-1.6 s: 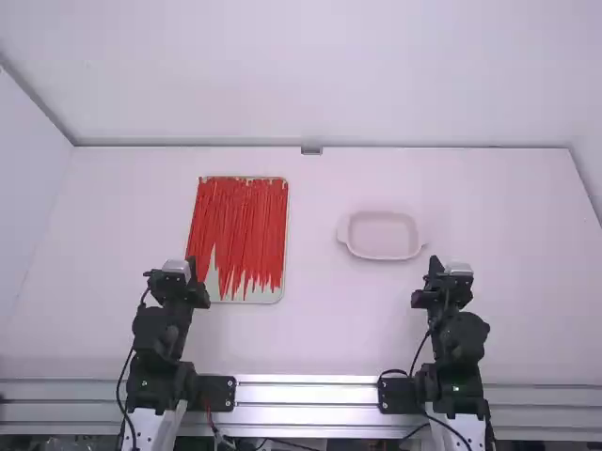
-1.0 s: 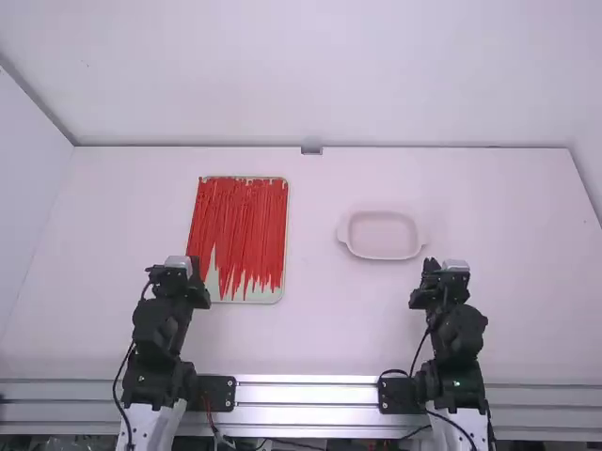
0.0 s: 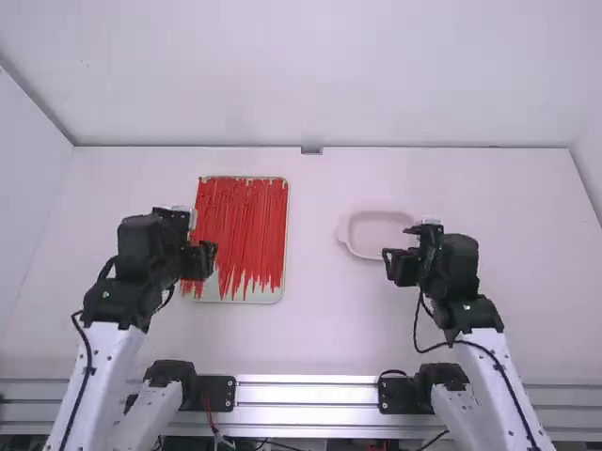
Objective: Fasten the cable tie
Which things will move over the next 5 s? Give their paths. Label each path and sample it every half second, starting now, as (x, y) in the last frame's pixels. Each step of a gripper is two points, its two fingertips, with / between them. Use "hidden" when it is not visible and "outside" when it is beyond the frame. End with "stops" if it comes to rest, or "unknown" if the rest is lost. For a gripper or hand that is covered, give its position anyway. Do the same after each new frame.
robot's left gripper: (190, 246)/(217, 247) (191, 243)/(227, 242) (204, 239)/(240, 236) (212, 231)/(247, 228) (214, 220)/(248, 216) (216, 188)/(249, 185) (233, 178)/(261, 182) (236, 187)/(261, 190) (244, 189)/(257, 190) (250, 193)/(258, 193) (250, 193)/(259, 194)
robot's right gripper: (382, 249)/(405, 248) (356, 230)/(390, 226) (349, 241)/(385, 236) (355, 240)/(392, 239) (335, 228)/(370, 222) (334, 207)/(370, 201) (328, 215)/(364, 208) (329, 218)/(365, 212) (329, 220)/(365, 214) stops

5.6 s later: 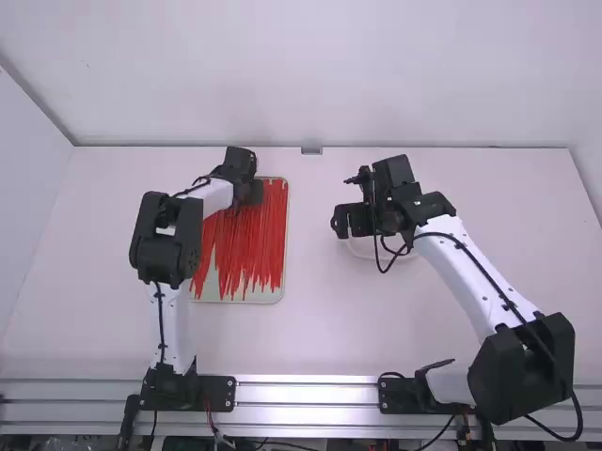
robot's left gripper: (253, 193)/(254, 193) (253, 194)/(253, 194) (248, 184)/(254, 184) (247, 185)/(254, 185) (244, 181)/(253, 181) (243, 189)/(251, 189) (244, 190)/(251, 190) (244, 194)/(251, 194) stops

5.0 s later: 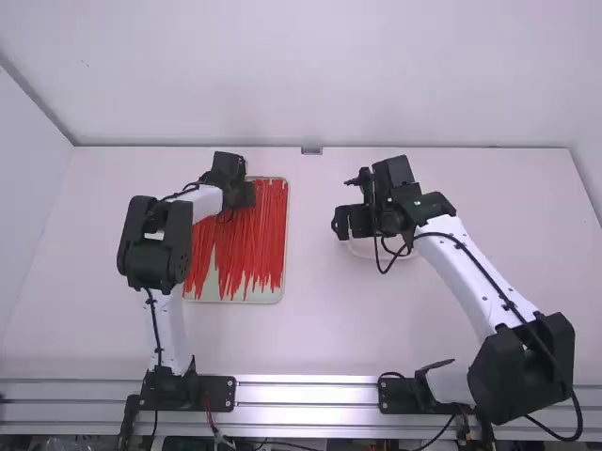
red cable tie: (236, 232) (236, 232) (236, 232) (236, 232) (236, 232) (232, 226) (224, 215) (213, 214) (240, 197) (258, 179) (277, 164)
robot's left gripper: (245, 196)/(248, 196) (248, 196)/(248, 196) (247, 197)/(249, 197) (247, 198)/(249, 197) (249, 196)/(249, 196) (247, 193)/(247, 193) (232, 156)/(232, 156) (214, 171)/(214, 171) (247, 157)/(247, 157) (264, 136)/(264, 136) (282, 112)/(282, 112)
robot's right gripper: (332, 224)/(368, 219) (332, 224)/(368, 219) (332, 224)/(368, 219) (332, 224)/(368, 219) (332, 225)/(368, 219) (332, 225)/(368, 219) (331, 220)/(367, 215) (319, 214)/(352, 206) (297, 204)/(317, 183) (290, 185)/(305, 154) (288, 183)/(297, 146)

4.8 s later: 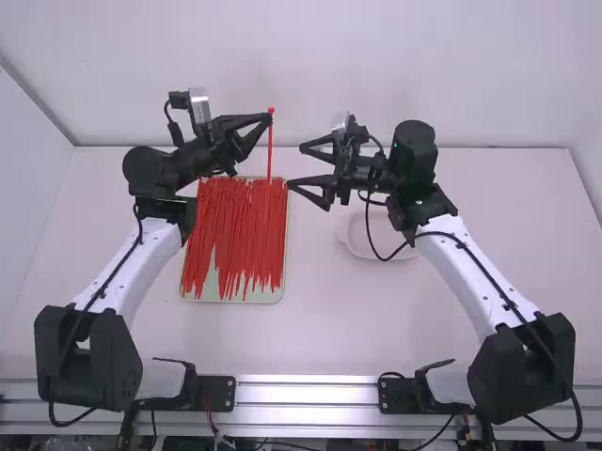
red cable tie: (269, 167) (289, 160) (297, 161) (313, 156) (314, 164) (308, 168) (307, 166) (308, 154) (307, 138) (320, 123) (354, 86)
robot's left gripper: (271, 117)/(271, 117) (291, 103)/(291, 103) (299, 102)/(299, 102) (301, 101)/(304, 112) (305, 112)/(303, 137) (306, 117)/(304, 131) (315, 120)/(314, 127) (310, 108)/(310, 108) (308, 84)/(308, 84) (307, 64)/(304, 102) (270, 61)/(281, 84)
robot's right gripper: (289, 184)/(300, 148) (287, 180)/(294, 150) (290, 165)/(290, 165) (307, 163)/(307, 163) (307, 172)/(307, 172) (299, 178)/(299, 178) (299, 178)/(299, 178) (299, 186)/(299, 172) (298, 193)/(298, 185) (298, 189)/(298, 189) (328, 153)/(328, 153)

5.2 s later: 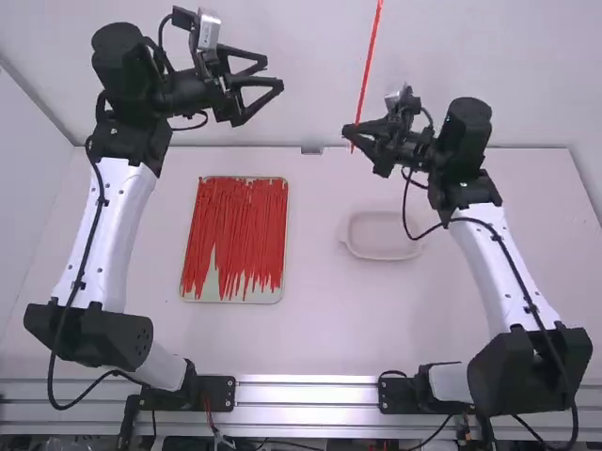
red cable tie: (368, 71) (412, 58) (376, 83) (342, 104) (323, 108) (318, 113) (309, 115) (290, 120) (276, 125) (285, 142) (294, 159)
robot's left gripper: (267, 60)/(282, 84) (263, 57)/(281, 80) (263, 62)/(281, 82) (261, 70)/(281, 82) (287, 70)/(311, 79) (292, 62)/(296, 63) (291, 57)/(291, 57) (263, 57)/(263, 57) (262, 73)/(262, 73) (271, 91)/(271, 91) (291, 109)/(291, 109)
robot's right gripper: (343, 130)/(343, 130) (393, 122)/(393, 122) (395, 150)/(395, 150) (356, 153)/(356, 153) (352, 157)/(352, 157) (350, 160)/(350, 160) (327, 166)/(352, 160) (265, 197)/(310, 171) (339, 140)/(396, 116) (331, 151)/(358, 118) (292, 187)/(300, 151)

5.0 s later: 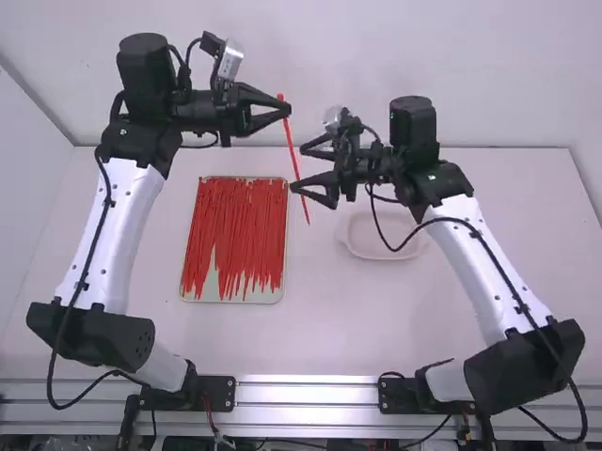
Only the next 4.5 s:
red cable tie: (294, 159) (296, 155) (298, 143) (298, 139) (298, 134) (291, 135) (283, 135) (280, 141) (277, 146) (274, 154)
robot's left gripper: (291, 109)/(291, 109) (292, 114)/(292, 114) (291, 89)/(290, 104) (290, 74)/(288, 100) (301, 83)/(299, 98) (302, 88)/(302, 88) (280, 77)/(280, 77) (270, 81)/(270, 81) (272, 91)/(272, 91) (271, 90)/(271, 90)
robot's right gripper: (292, 187)/(300, 151) (288, 174)/(288, 174) (291, 154)/(291, 154) (290, 149)/(290, 149) (291, 143)/(291, 143) (291, 142)/(291, 142) (292, 158)/(314, 125) (306, 168)/(330, 131) (309, 197)/(310, 147) (287, 202)/(276, 156)

